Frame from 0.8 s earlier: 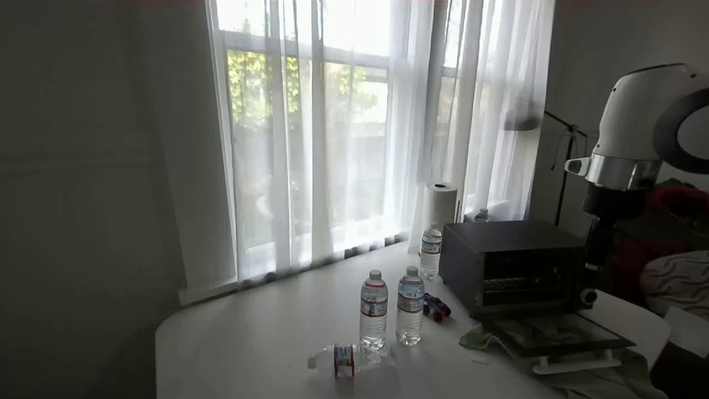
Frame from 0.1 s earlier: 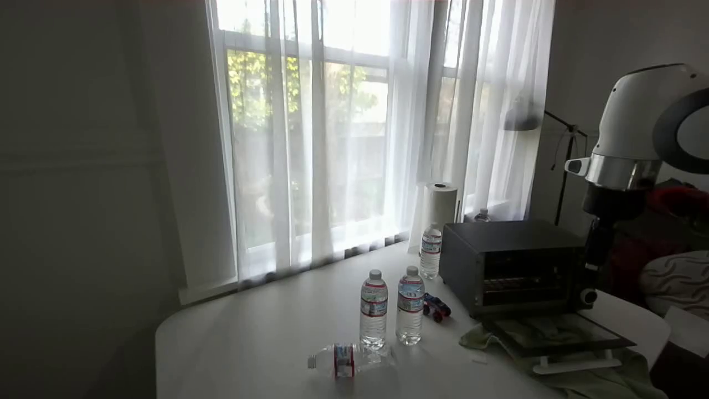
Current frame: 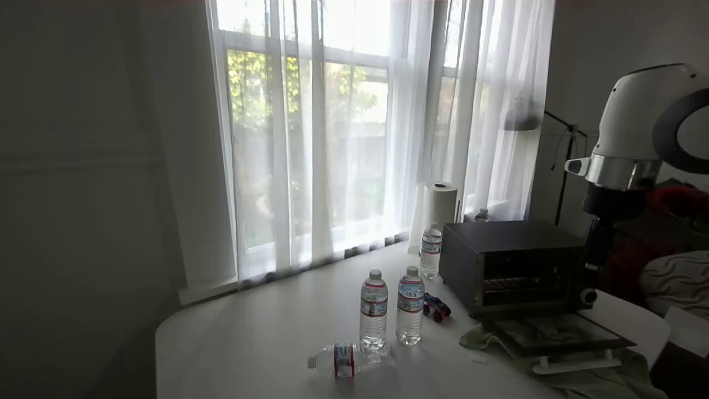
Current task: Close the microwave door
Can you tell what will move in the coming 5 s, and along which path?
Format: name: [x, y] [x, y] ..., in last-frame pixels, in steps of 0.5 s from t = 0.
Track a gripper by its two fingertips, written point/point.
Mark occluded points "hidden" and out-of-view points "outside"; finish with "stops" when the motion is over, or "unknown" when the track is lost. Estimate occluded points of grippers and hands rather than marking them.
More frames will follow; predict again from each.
gripper: [591, 259]/[587, 277] [584, 263]/[573, 276] [582, 276]/[570, 276] [608, 294]/[602, 283] [629, 301]/[614, 283] [630, 301]/[614, 283] [632, 303]/[615, 284] [652, 318]/[632, 294] [649, 341]/[628, 313] [647, 356]/[626, 327] [638, 350]/[620, 319]

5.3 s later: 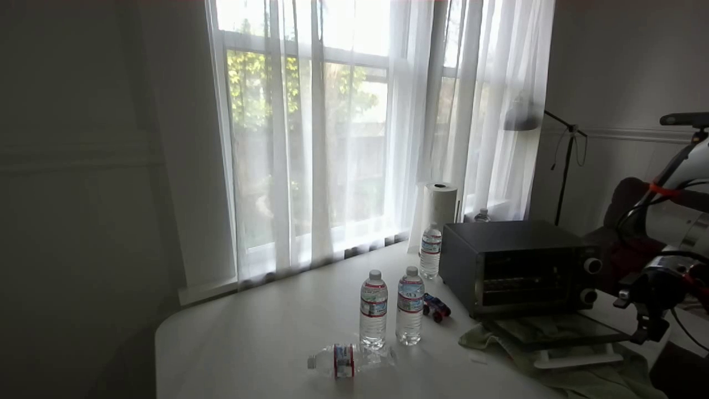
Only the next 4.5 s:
toaster oven door with silver handle: [558, 332] [556, 323] [550, 311] [543, 298] [534, 286] [529, 282] stops
gripper: [640, 344]/[623, 311] [639, 330]/[627, 295] [621, 307]/[615, 272] [606, 290]/[608, 257] [598, 276]/[606, 244] [611, 290]/[613, 258] [642, 314]/[633, 285] [635, 311]/[618, 293] [631, 276]/[603, 267] [671, 273]/[625, 271]

